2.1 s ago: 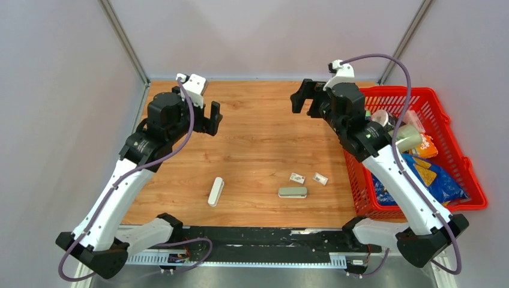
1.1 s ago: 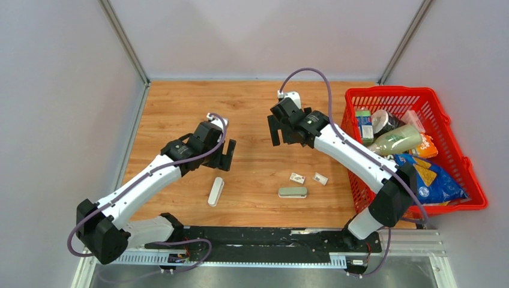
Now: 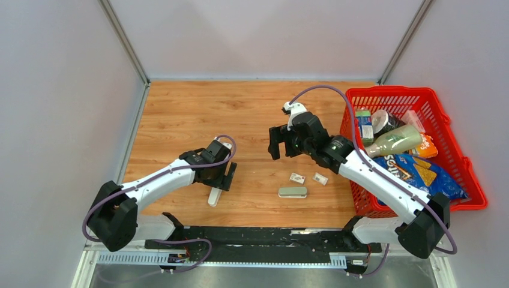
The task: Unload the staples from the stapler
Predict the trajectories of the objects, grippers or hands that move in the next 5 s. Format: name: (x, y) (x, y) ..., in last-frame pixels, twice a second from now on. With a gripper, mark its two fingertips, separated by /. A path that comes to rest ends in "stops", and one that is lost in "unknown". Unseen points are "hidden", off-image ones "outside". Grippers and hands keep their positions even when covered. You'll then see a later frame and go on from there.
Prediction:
white stapler: (216, 192) (216, 192) (217, 190) (227, 186) (240, 188) (244, 196) (244, 199) (244, 199) (242, 198) (241, 196) (243, 193)
robot's left gripper: (209, 182)/(227, 187) (212, 183)/(224, 187) (216, 184)/(222, 186) (227, 177)/(232, 180) (243, 179)/(246, 183) (248, 188)/(248, 193) (247, 191)/(247, 196) (247, 191)/(247, 197) (245, 188)/(245, 194) (243, 182)/(243, 189) (247, 180)/(247, 186)
robot's right gripper: (270, 149)/(292, 142) (269, 150)/(291, 143) (269, 150)/(291, 143) (269, 153)/(290, 144) (264, 170)/(278, 156) (256, 188)/(261, 173) (252, 193)/(253, 183) (249, 193)/(249, 190) (250, 194)/(250, 190) (258, 204)/(258, 200) (256, 199)/(258, 187)

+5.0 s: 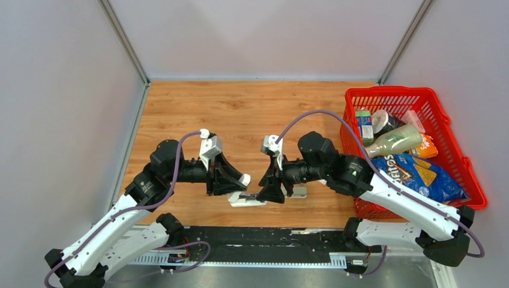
white stapler: (243, 193) (243, 183) (240, 168) (238, 163) (236, 161) (234, 161) (232, 162) (228, 164) (224, 165) (224, 164) (225, 159)
robot's left gripper: (247, 180)/(247, 186) (245, 170)/(248, 175) (238, 154)/(243, 157) (236, 150)/(241, 151) (233, 147)/(238, 148) (231, 146)/(236, 147) (229, 145)/(235, 146) (228, 145)/(234, 146) (226, 144)/(232, 144) (226, 144)/(232, 144) (227, 139)/(232, 140)
robot's right gripper: (256, 198)/(259, 185) (257, 171)/(261, 165) (255, 153)/(255, 153) (244, 153)/(244, 153) (238, 156)/(238, 156) (235, 161)/(235, 161) (232, 164)/(232, 164) (228, 171)/(228, 171) (224, 176)/(224, 176) (224, 176)/(224, 176) (232, 172)/(232, 172)

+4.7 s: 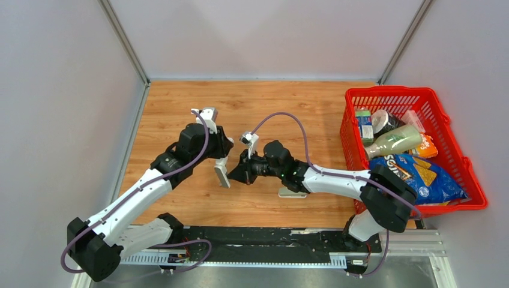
white stapler: (224, 162) (225, 156) (230, 155) (237, 155) (236, 147) (242, 146) (251, 157) (252, 177) (233, 153) (221, 135) (219, 140)
robot's left gripper: (226, 143)/(231, 143) (225, 140)/(231, 141) (233, 144)/(238, 145) (241, 144)/(245, 147) (243, 134)/(246, 137) (251, 136)/(254, 139) (269, 155)/(270, 160) (261, 170)/(263, 174) (238, 142)/(243, 145) (222, 122)/(228, 123) (217, 127)/(223, 128)
robot's right gripper: (227, 176)/(227, 176) (241, 168)/(241, 168) (251, 165)/(251, 165) (249, 163)/(249, 163) (238, 156)/(238, 156) (244, 155)/(244, 155) (241, 167)/(241, 167) (253, 144)/(253, 144) (262, 141)/(262, 141) (261, 152)/(261, 152) (260, 156)/(260, 156)

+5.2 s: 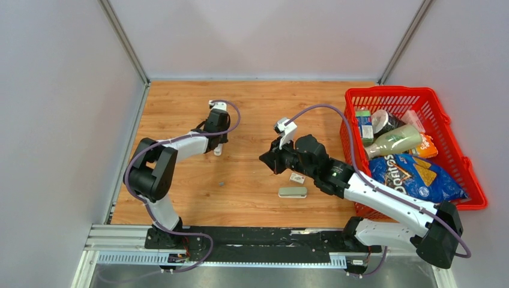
white stapler: (219, 143) (219, 142) (218, 139) (217, 131) (214, 124) stops
robot's left gripper: (217, 135)/(222, 136) (217, 138)/(222, 138) (216, 132)/(221, 131) (214, 123)/(219, 123) (211, 116)/(217, 116) (207, 117)/(219, 117) (227, 110)/(240, 112) (259, 137)/(269, 145) (284, 161)/(288, 174) (297, 177)/(299, 191) (302, 182)/(302, 197)
robot's right gripper: (260, 157)/(260, 157) (259, 158)/(259, 158) (259, 159)/(259, 159) (259, 159)/(259, 159) (259, 159)/(260, 159) (259, 160)/(261, 159) (271, 162)/(283, 157) (299, 166)/(320, 161) (307, 166)/(330, 162) (315, 167)/(339, 162) (318, 170)/(342, 165)

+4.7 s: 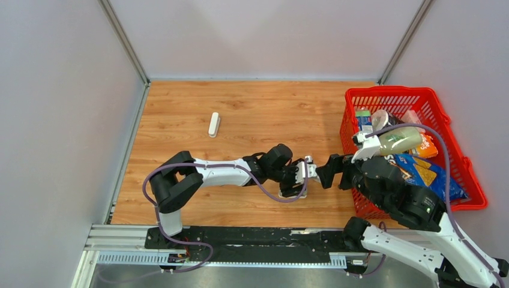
grey-green stapler: (293, 192) (293, 192) (293, 192) (292, 191) (281, 185) (269, 179) (257, 173) (248, 175) (243, 174) stops
robot's left gripper: (302, 180)/(302, 195) (302, 184)/(302, 198) (301, 188)/(301, 197) (301, 188)/(301, 195) (299, 176)/(300, 184) (278, 171)/(280, 177) (263, 164)/(266, 170) (251, 165)/(254, 169) (247, 164)/(249, 166) stops
robot's right gripper: (317, 169)/(341, 164) (318, 170)/(342, 165) (317, 170)/(341, 165) (316, 170)/(340, 165) (313, 167)/(336, 159) (295, 170)/(312, 157) (273, 169)/(283, 158) (267, 151)/(273, 144) (256, 157)/(259, 151) (252, 162)/(254, 157) (250, 163)/(251, 161)

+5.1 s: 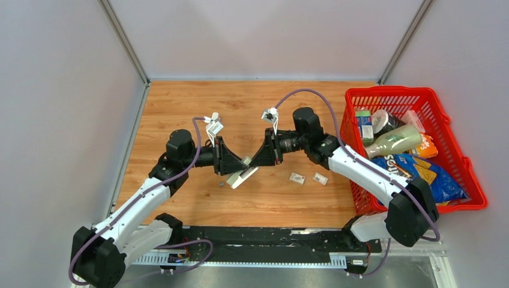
grey-green stapler: (242, 173) (239, 177) (236, 178) (231, 173) (227, 166) (227, 164) (228, 162) (228, 161) (225, 165) (225, 164) (228, 159)
small strip of staples: hidden hidden hidden hidden hidden hidden hidden hidden (246, 197) (255, 199) (272, 203)
robot's left gripper: (246, 164)/(248, 166) (245, 167)/(246, 170) (244, 167)/(246, 171) (239, 164)/(242, 167) (237, 151)/(239, 154) (234, 149)/(238, 151) stops
robot's right gripper: (250, 163)/(250, 162) (250, 168)/(250, 168) (249, 172)/(250, 172) (245, 179)/(245, 179) (245, 199)/(245, 199) (248, 178)/(248, 178) (242, 162)/(242, 162) (232, 162)/(232, 162) (227, 171)/(227, 171) (223, 176)/(223, 176) (227, 175)/(227, 175)

